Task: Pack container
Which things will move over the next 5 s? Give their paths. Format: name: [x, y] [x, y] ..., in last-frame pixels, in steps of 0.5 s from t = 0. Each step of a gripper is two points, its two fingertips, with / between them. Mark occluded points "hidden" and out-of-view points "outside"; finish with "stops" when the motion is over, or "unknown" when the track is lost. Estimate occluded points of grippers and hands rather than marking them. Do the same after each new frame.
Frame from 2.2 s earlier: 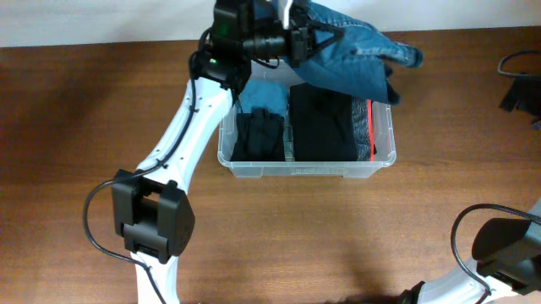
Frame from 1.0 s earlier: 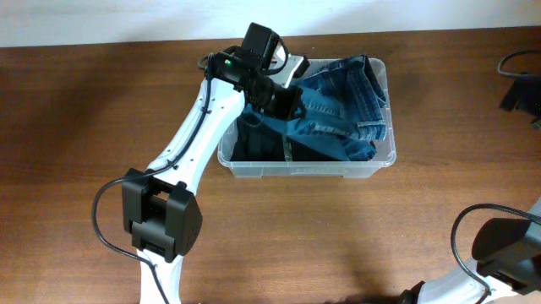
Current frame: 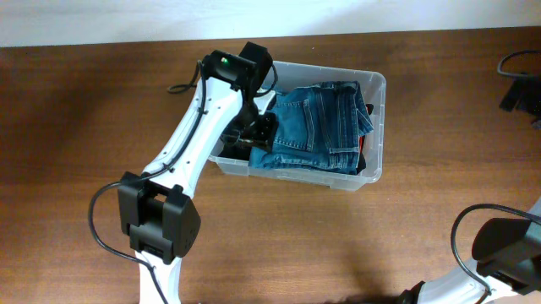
robot's left gripper: [244, 145]/[270, 150] [234, 113]/[277, 113] [237, 106]/[276, 90] [242, 119]/[276, 97] [261, 113]/[263, 112] [270, 97]/[273, 97] [276, 95]/[280, 96] [281, 97]/[284, 99] [266, 100]/[270, 102] [221, 88]/[259, 107] [248, 111]/[265, 115]

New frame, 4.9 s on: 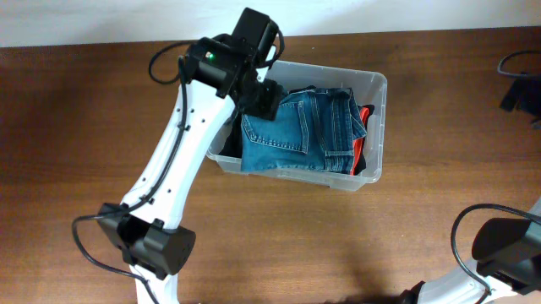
robot's left gripper: [236, 101]/[270, 110] [264, 124]/[264, 124] [256, 144]/[256, 144] [252, 149]/[252, 149] [268, 111]/[268, 111] [299, 142]/[299, 142] [308, 161]/[308, 161] [294, 102]/[294, 102] [216, 85]/[247, 74] [227, 100]/[254, 88] [246, 94]/[251, 92]

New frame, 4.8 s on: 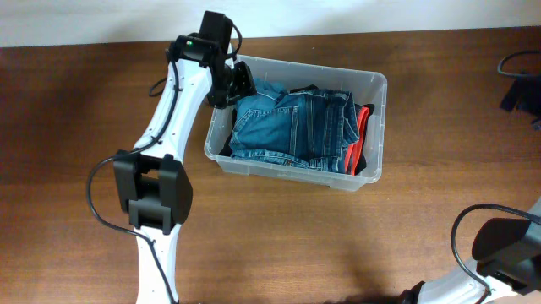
folded blue jeans: [292, 127] [297, 126] [302, 124] [301, 118] [296, 112] [292, 112] stops
robot's left gripper: [236, 99]/[256, 91] [252, 90]/[254, 89] [281, 72]/[284, 73] [290, 58]/[293, 60] [272, 50]/[303, 65] [269, 59]/[298, 69] [264, 81]/[290, 90] [293, 51]/[325, 61] [316, 112]/[342, 124] [319, 97]/[346, 110] [228, 89]/[228, 89]

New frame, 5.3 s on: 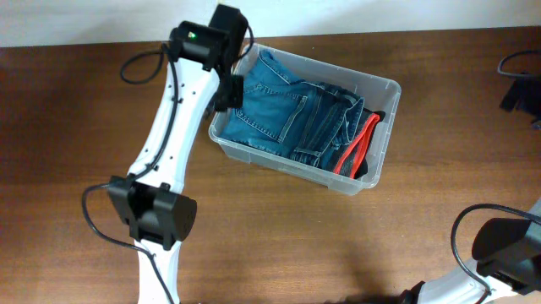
folded blue jeans: [290, 114] [289, 117] [290, 124] [291, 131] [291, 137] stops
clear plastic bin: [306, 119] [304, 121] [304, 125] [306, 129] [308, 134] stops
robot's left gripper: [218, 109]/[218, 109] [222, 141]/[222, 141] [240, 162]/[240, 162] [257, 168]/[257, 168] [273, 182]/[273, 182] [259, 143]/[259, 143] [94, 108]/[145, 88] [84, 110]/[133, 88] stops
robot's right gripper: [509, 106]/outside [509, 106]/outside [509, 106]/outside [509, 106]/outside [509, 106]/outside [509, 106]/outside [509, 106]/outside [509, 106]/outside [450, 92]/[501, 105] [281, 159]/[327, 123] [325, 166]/[375, 122]

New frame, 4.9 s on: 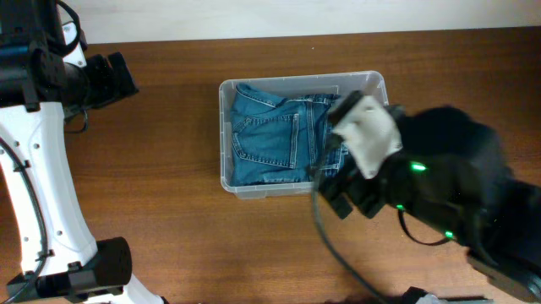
robot's left gripper: [84, 111]/[133, 89] [84, 111]/[133, 89] [84, 111]/[133, 89] [84, 111]/[133, 89] [84, 111]/[133, 89] [84, 111]/[133, 89] [84, 111]/[133, 89] [31, 172]/[98, 144] outside [82, 257]/[138, 243] [113, 183]/[159, 179]
robot's right gripper: [312, 172]/[360, 123] [368, 186]/[421, 159] [373, 181]/[424, 165] [369, 184]/[416, 172] [376, 187]/[422, 180] [381, 186]/[427, 180] stops

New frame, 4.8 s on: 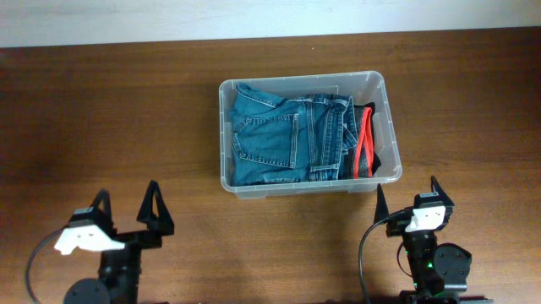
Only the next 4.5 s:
robot's left gripper: [107, 195]/[153, 187] [128, 185]/[175, 186] [128, 194]/[174, 191] [135, 196]/[182, 196] [130, 198]/[177, 195] stops

